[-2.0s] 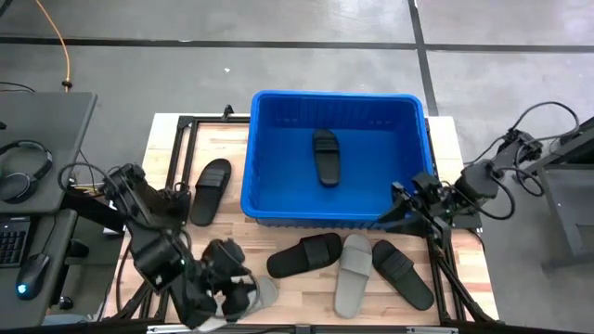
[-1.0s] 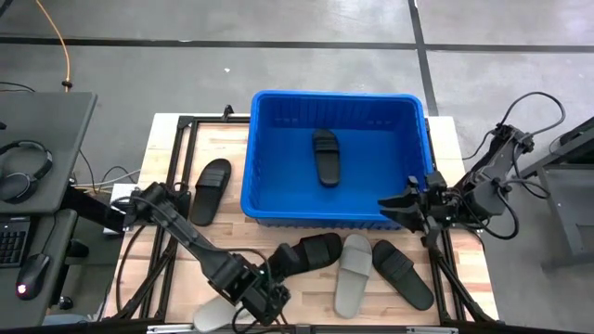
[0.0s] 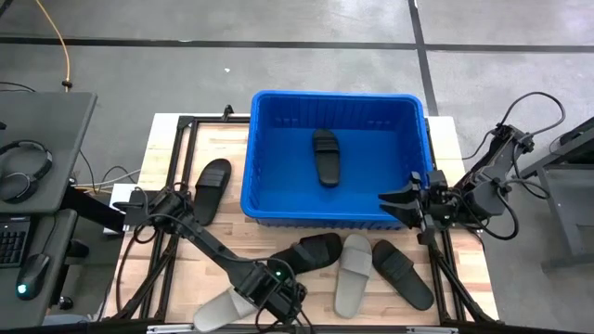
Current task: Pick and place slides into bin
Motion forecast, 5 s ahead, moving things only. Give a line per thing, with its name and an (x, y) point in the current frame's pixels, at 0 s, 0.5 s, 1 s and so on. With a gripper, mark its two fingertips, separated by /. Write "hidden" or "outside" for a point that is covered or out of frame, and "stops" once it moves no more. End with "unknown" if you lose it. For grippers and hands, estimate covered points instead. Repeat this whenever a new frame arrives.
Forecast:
robot's left gripper: (304, 263)/(297, 272) (288, 252)/(282, 264) (275, 244)/(271, 257) (287, 255)/(281, 266) (296, 243)/(290, 253) (302, 251)/(296, 262) (306, 258)/(298, 264) (310, 263)/(302, 268) (310, 264)/(302, 267) (316, 257)/(308, 261) (314, 261)/(304, 264)
robot's right gripper: (381, 206)/(379, 198) (381, 198)/(380, 190) (382, 191)/(382, 184) (382, 188)/(383, 181) (382, 189)/(382, 182) (381, 190)/(382, 183) (381, 191)/(382, 183) (380, 192)/(381, 184) (380, 192)/(381, 185) (378, 196)/(378, 188) (377, 197)/(378, 189)

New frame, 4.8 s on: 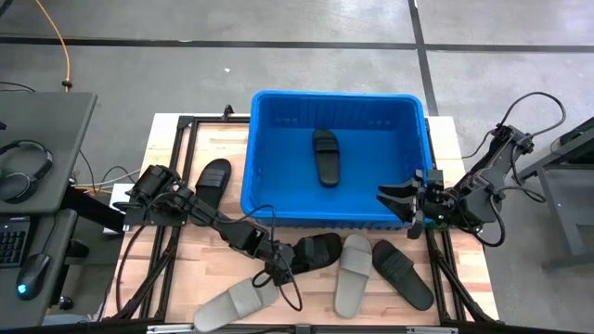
black slide sandal: (304, 255) (307, 258) (309, 260) (312, 262) (301, 278) (301, 259) (304, 231) (306, 195) (305, 148) (320, 138) (321, 139)
robot's left gripper: (314, 262)/(305, 265) (324, 258)/(315, 261) (320, 259)/(317, 260) (325, 259)/(325, 259) (314, 272)/(313, 272) (310, 269)/(310, 269) (313, 237)/(313, 237) (311, 185)/(311, 185) (311, 136)/(311, 136) (322, 124)/(322, 124) (323, 124)/(323, 124)
robot's right gripper: (377, 197)/(378, 189) (377, 197)/(378, 190) (377, 199)/(378, 191) (377, 202)/(377, 194) (377, 206)/(376, 198) (379, 215)/(377, 207) (383, 218)/(379, 211) (376, 204)/(372, 194) (346, 177)/(348, 169) (338, 157)/(339, 152) (335, 155)/(336, 150)

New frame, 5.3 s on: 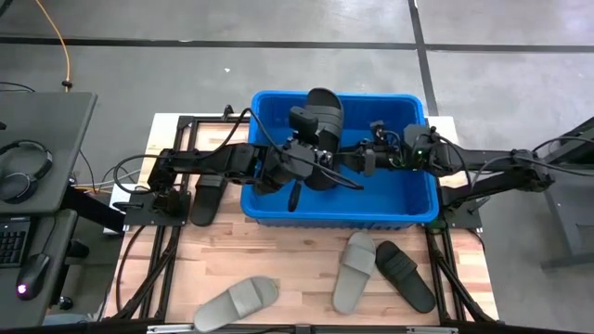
black slide sandal: (322, 139) (320, 139) (322, 128) (335, 114) (347, 115) (340, 126) (334, 137) (330, 144) (330, 145) (330, 147) (326, 149)
robot's left gripper: (324, 125)/(324, 125) (322, 127)/(322, 127) (324, 128)/(324, 132) (320, 114)/(318, 130) (308, 105)/(311, 121) (291, 99)/(299, 113) (288, 112)/(293, 125) (286, 120)/(291, 132) stops
robot's right gripper: (331, 156)/(332, 150) (325, 153)/(326, 151) (327, 144)/(327, 144) (342, 122)/(343, 121) (359, 130)/(360, 130) (345, 147)/(346, 147) (338, 151)/(339, 152) (348, 143)/(349, 144) (350, 142)/(350, 143) (340, 149)/(340, 151) (334, 147)/(334, 149)

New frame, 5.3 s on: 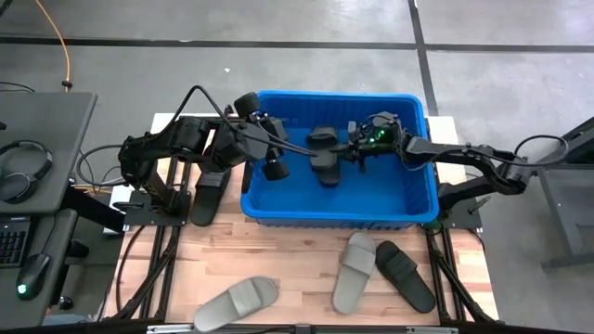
robot's left gripper: (286, 120)/(291, 132) (285, 121)/(289, 133) (286, 124)/(290, 135) (286, 124)/(290, 136) (285, 124)/(290, 136) (285, 124)/(289, 136) (285, 124)/(289, 136) (285, 124)/(289, 136) (285, 124)/(289, 136) (282, 126)/(286, 138) (275, 123)/(279, 135)
robot's right gripper: (330, 150)/(330, 152) (332, 146)/(333, 148) (328, 145)/(329, 147) (330, 150)/(331, 152) (331, 147)/(332, 150) (331, 148)/(335, 155) (332, 152)/(337, 160) (335, 155)/(341, 162) (336, 150)/(342, 156) (333, 154)/(340, 160) (338, 140)/(344, 144)

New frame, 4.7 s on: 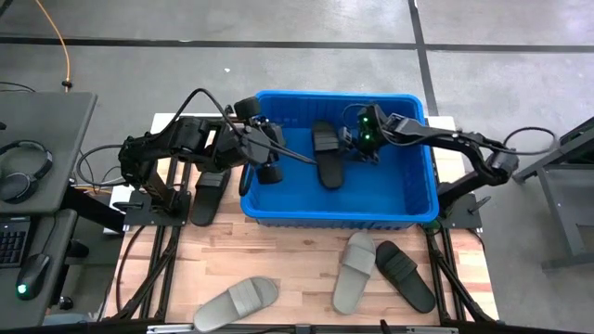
robot's left gripper: (282, 127)/(285, 138) (264, 117)/(269, 129) (246, 179)/(244, 190) (211, 217)/(210, 225) (218, 243)/(218, 245) (224, 280)/(224, 280) (196, 251)/(196, 251) (194, 220)/(194, 224) (203, 193)/(205, 211) (207, 190)/(209, 202) (208, 194)/(215, 205)
robot's right gripper: (336, 153)/(343, 158) (342, 130)/(346, 133) (366, 131)/(363, 129) (366, 141)/(362, 138) (368, 162)/(362, 159) (376, 182)/(368, 178) (367, 164)/(362, 161) (364, 150)/(361, 148) (358, 151)/(357, 147) (344, 162)/(344, 158) (345, 166)/(345, 162)

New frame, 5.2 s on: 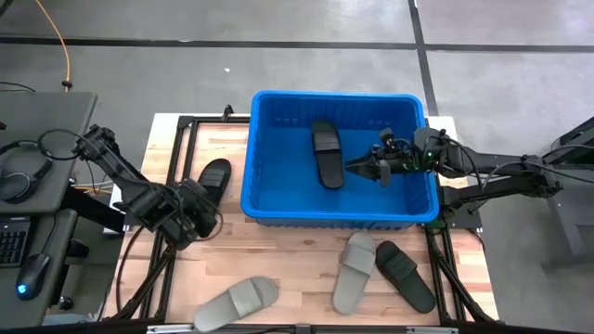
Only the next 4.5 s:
robot's left gripper: (202, 203)/(210, 210) (211, 206)/(217, 207) (234, 196)/(237, 197) (236, 203)/(236, 203) (235, 203)/(235, 203) (228, 198)/(228, 198) (215, 195)/(215, 195) (212, 201)/(212, 201) (220, 211)/(220, 211) (220, 208)/(220, 208)
robot's right gripper: (346, 169)/(345, 164) (348, 176)/(346, 172) (354, 186)/(349, 181) (360, 181)/(352, 178) (358, 177)/(351, 174) (360, 176)/(353, 174) (360, 174)/(353, 172) (358, 172)/(351, 171) (355, 169)/(350, 168) (354, 168)/(349, 166)

